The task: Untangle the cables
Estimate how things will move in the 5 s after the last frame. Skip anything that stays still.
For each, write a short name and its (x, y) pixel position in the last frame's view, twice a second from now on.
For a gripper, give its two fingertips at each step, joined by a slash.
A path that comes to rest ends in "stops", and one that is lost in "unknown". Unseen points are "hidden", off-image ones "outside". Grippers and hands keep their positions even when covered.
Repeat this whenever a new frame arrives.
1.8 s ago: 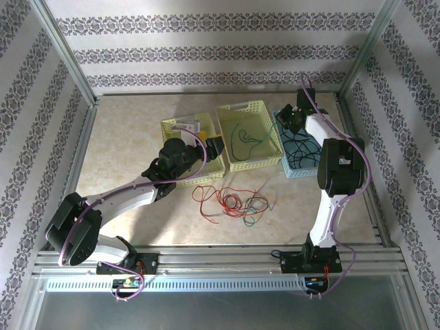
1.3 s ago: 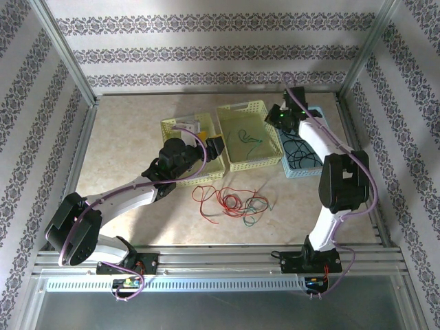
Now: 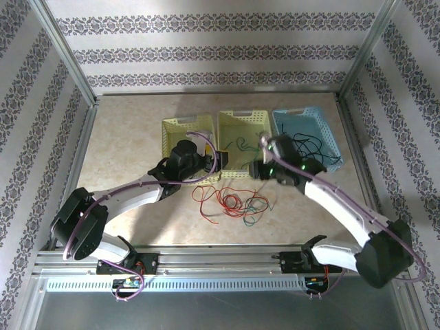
green cable: (255, 210) (254, 209) (253, 208) (252, 206) (251, 193) (254, 186) (258, 181) (261, 178) (265, 180) (271, 181) (267, 168)
short red cable: (237, 204) (237, 204) (237, 203) (237, 203) (240, 193) (244, 189) (247, 185) (249, 182) (249, 180) (247, 191) (242, 189)
long red cable: (214, 201) (214, 201) (214, 200) (214, 200) (220, 196) (223, 195) (225, 193) (226, 191) (224, 190) (227, 199) (222, 210)
coiled red cable: (234, 199) (234, 198) (234, 198) (234, 197) (241, 196) (244, 195) (247, 194) stops
robot's left gripper: (210, 148)/(226, 153) (218, 161)/(233, 168) (217, 161)/(233, 167) (219, 162)/(234, 169) (242, 167)/(253, 177) (250, 173)/(256, 183) (253, 180)/(255, 184) (252, 185)/(252, 185) (244, 180)/(244, 180) (232, 197)/(234, 199) (226, 185)/(236, 200)
robot's right gripper: (251, 168)/(260, 167) (255, 208)/(266, 206) (253, 203)/(265, 199) (259, 202)/(259, 202) (262, 187)/(262, 187) (269, 172)/(269, 172) (274, 166)/(274, 166) (274, 167)/(274, 167) (284, 176)/(284, 176) (290, 173)/(290, 173) (280, 165)/(280, 165)

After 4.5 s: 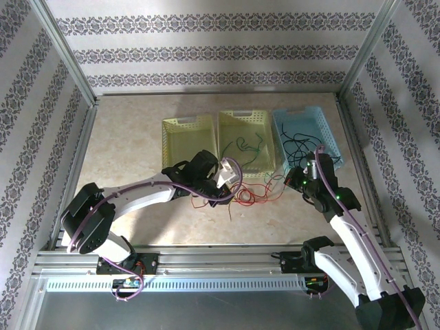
green cable: (271, 181) (267, 169) (266, 169) (274, 163) (296, 155) (296, 150) (294, 145) (281, 144) (255, 151) (251, 156) (250, 156)
short red cable: (247, 191) (242, 189) (246, 179) (245, 177) (251, 178) (241, 175) (229, 171) (219, 162) (212, 144) (203, 137) (197, 139)
long red cable: (227, 199) (222, 209) (221, 208) (221, 208) (223, 197) (223, 198) (224, 200) stops
robot's left gripper: (234, 197)/(234, 198) (225, 187)/(235, 202) (248, 175)/(252, 181) (249, 177)/(249, 177) (233, 192)/(233, 192) (215, 195)/(215, 195) (196, 188)/(196, 188) (203, 170)/(203, 170) (205, 142)/(205, 142) (186, 111)/(186, 111) (173, 108)/(173, 108)
robot's right gripper: (290, 174)/(290, 174) (282, 164)/(282, 164) (275, 165)/(275, 165) (292, 160)/(292, 160) (315, 153)/(315, 153) (343, 158)/(343, 158) (349, 157)/(349, 157) (293, 140)/(293, 140) (265, 142)/(272, 145) (267, 129)/(278, 133) (274, 141)/(285, 145)

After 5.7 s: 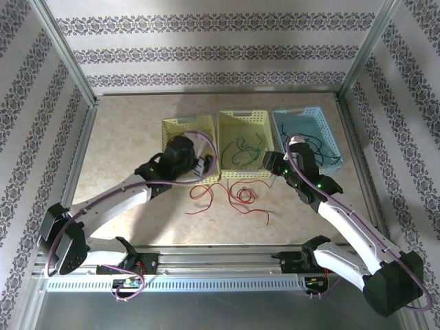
long red cable: (225, 201) (225, 201) (225, 201) (227, 191) (215, 139) (188, 139) (188, 152) stops
coiled red cable: (246, 192) (246, 192) (246, 192) (246, 192) (246, 192) (246, 192) (246, 192) (246, 192) (246, 191) (240, 184) (217, 165)
robot's left gripper: (198, 148)/(212, 156) (207, 192)/(217, 202) (203, 194)/(205, 196) (213, 179)/(213, 179) (189, 130)/(189, 130) (177, 129)/(177, 129) (174, 132)/(198, 137) (167, 137)/(193, 138) (167, 141)/(193, 141) (167, 142)/(192, 142) (158, 144)/(184, 141)
robot's right gripper: (267, 155)/(278, 158) (267, 161)/(278, 163) (268, 161)/(279, 163) (274, 159)/(285, 162) (274, 160)/(284, 163) (274, 161)/(285, 164) (259, 171)/(270, 172) (238, 204)/(248, 200) (237, 199)/(240, 197) (243, 181)/(243, 181) (223, 136)/(223, 136)

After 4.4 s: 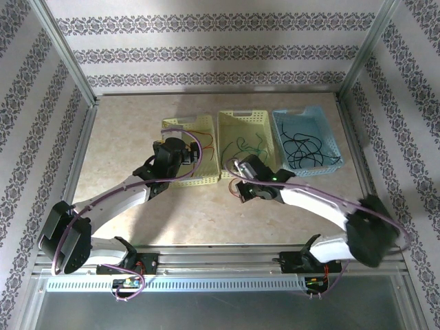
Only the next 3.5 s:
blue basket: (307, 142) (307, 142) (307, 142) (307, 142) (307, 142) (307, 140) (305, 133) (304, 125)
black cable: (305, 148) (305, 148) (305, 148) (305, 148) (305, 148) (304, 147) (302, 140) (300, 133)
coiled red cable: (244, 188) (221, 169) (198, 150) (193, 152) (192, 159) stops
robot's left gripper: (167, 142)/(193, 142) (163, 144)/(189, 143) (138, 151)/(164, 143) (138, 154)/(165, 147) (110, 169)/(136, 157) (101, 183)/(126, 174) (114, 167)/(138, 162) (124, 157)/(148, 155)
robot's right gripper: (242, 189)/(242, 189) (231, 148)/(231, 148) (193, 131)/(193, 131) (191, 148)/(201, 145) (293, 154)/(311, 160) (302, 178)/(328, 183) (288, 160)/(312, 160) (287, 150)/(310, 151)

